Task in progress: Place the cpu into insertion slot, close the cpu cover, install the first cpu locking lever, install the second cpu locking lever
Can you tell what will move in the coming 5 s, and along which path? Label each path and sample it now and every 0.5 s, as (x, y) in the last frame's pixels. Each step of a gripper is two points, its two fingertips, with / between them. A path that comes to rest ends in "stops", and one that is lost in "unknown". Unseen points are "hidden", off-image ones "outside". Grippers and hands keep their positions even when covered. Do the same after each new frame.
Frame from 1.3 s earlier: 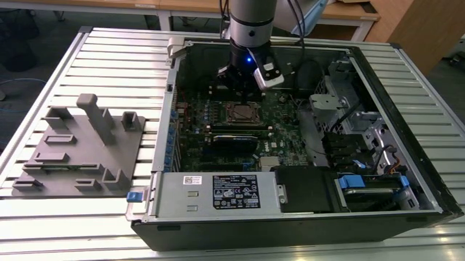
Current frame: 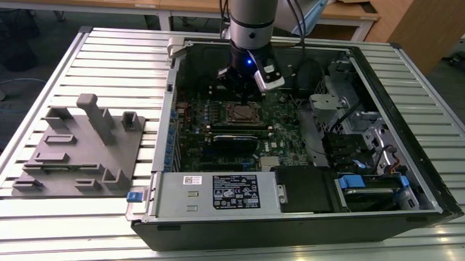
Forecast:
gripper: (245, 108)/(244, 108) (245, 108)/(244, 108) (245, 108)/(244, 108) (245, 109)/(244, 109) (245, 109)/(245, 109) (246, 110)/(245, 110) (246, 111)/(246, 111) (246, 114)/(246, 114) (247, 116)/(246, 116) stops

